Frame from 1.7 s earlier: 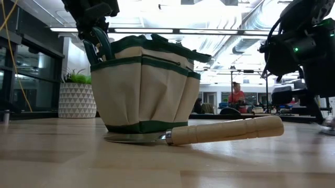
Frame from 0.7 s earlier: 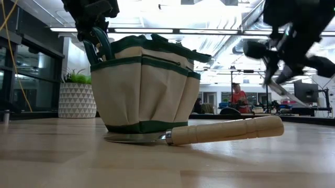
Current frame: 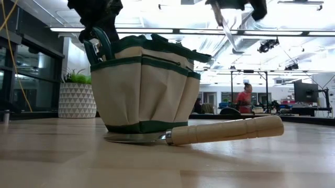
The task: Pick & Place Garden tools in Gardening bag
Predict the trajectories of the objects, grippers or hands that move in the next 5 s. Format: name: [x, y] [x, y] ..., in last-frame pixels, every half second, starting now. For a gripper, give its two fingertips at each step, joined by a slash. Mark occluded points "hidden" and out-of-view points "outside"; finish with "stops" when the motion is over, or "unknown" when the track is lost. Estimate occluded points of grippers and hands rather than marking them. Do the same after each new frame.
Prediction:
narrow wooden-handled trowel: [224, 23] [202, 23] [191, 30] [188, 38] [187, 38] [189, 35] [190, 30] [191, 28] [194, 23] stops
robot's left gripper: [121, 50]/[121, 50] [122, 49]/[122, 49] [122, 49]/[122, 49] [122, 49]/[122, 49] [122, 49]/[122, 49] [122, 49]/[122, 49] [122, 49]/[122, 49] [122, 49]/[122, 49] [121, 50]/[121, 50] [123, 48]/[123, 48] [121, 28]/[121, 28]
robot's right gripper: [206, 5]/[209, 8] outside [171, 4]/[174, 7] [170, 7]/[173, 11] [170, 8]/[172, 11] outside/[173, 0] outside outside outside stops

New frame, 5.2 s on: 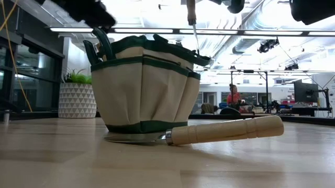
narrow wooden-handled trowel: [194, 23] [188, 27] [189, 37] [188, 45] [187, 54] [189, 63] [195, 77] stops
robot's left gripper: [116, 23]/[116, 23] [98, 9]/[98, 9] stops
robot's right gripper: outside outside outside [171, 1]/[174, 4] [170, 15]/[174, 17] [171, 19]/[179, 22] [180, 18]/[189, 23] outside [228, 1]/[228, 1] outside [215, 25]/[215, 26]

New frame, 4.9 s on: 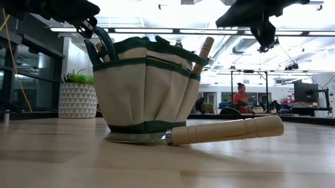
narrow wooden-handled trowel: [195, 77] [190, 78] [185, 79] [183, 78] stops
beige and green gardening bag: [147, 85] [142, 86] [138, 86] [135, 85] stops
robot's right gripper: [216, 22]/[216, 23] [212, 34]/[212, 35] [205, 44]/[205, 45] [208, 36]/[208, 36] [247, 26]/[246, 31] outside/[303, 65] [329, 116]/[294, 120] outside/[321, 115] outside/[308, 146] [285, 131]/[264, 125] [256, 123]/[242, 118]

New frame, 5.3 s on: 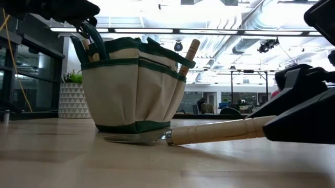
wide wooden-handled trowel: [195, 132] [195, 132] [189, 134] [181, 132] [207, 95] [233, 58] [240, 35] [219, 32] [198, 29] [188, 33] [185, 40]
robot's right gripper: [264, 135]/[246, 126] [263, 137]/[249, 130] [262, 137]/[252, 132] [259, 130]/[252, 127] [250, 76]/[245, 79] [279, 10]/[275, 17] outside outside outside outside [210, 9]/[212, 13]

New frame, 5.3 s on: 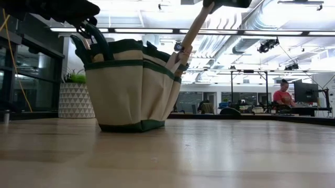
narrow wooden-handled trowel: [175, 80] [175, 80] [173, 79] [169, 78] stops
wide wooden-handled trowel: [183, 45] [181, 44] [170, 49] [158, 54] [160, 56] [161, 56] [161, 56] [160, 58] stops
beige and green gardening bag: [132, 86] [132, 86] [129, 86] [124, 86] stops
robot's right gripper: [206, 9]/[209, 14] [203, 7]/[204, 11] [189, 10]/[191, 15] [173, 15]/[175, 20] [162, 11]/[167, 18] [175, 1]/[176, 2] [190, 9]/[190, 9] [182, 15]/[182, 15] [189, 17]/[189, 17] [167, 20]/[168, 20] [182, 6]/[182, 6]

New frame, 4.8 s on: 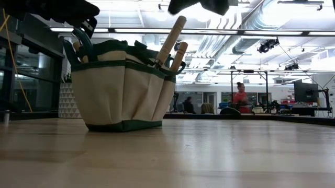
wide wooden-handled trowel: [160, 60] [160, 60] [156, 60] [154, 60] [157, 60] [157, 59] [158, 59] [158, 60] [156, 64] [146, 66] [141, 67]
robot's right gripper: [171, 15]/[171, 15] [177, 40]/[177, 41] [169, 54]/[170, 54] [158, 64]/[159, 64] [153, 63]/[153, 63] [165, 61]/[166, 61] [184, 27]/[184, 27] [180, 15]/[181, 15] [175, 19]/[175, 20] [165, 20]/[165, 20] [154, 29]/[154, 29]

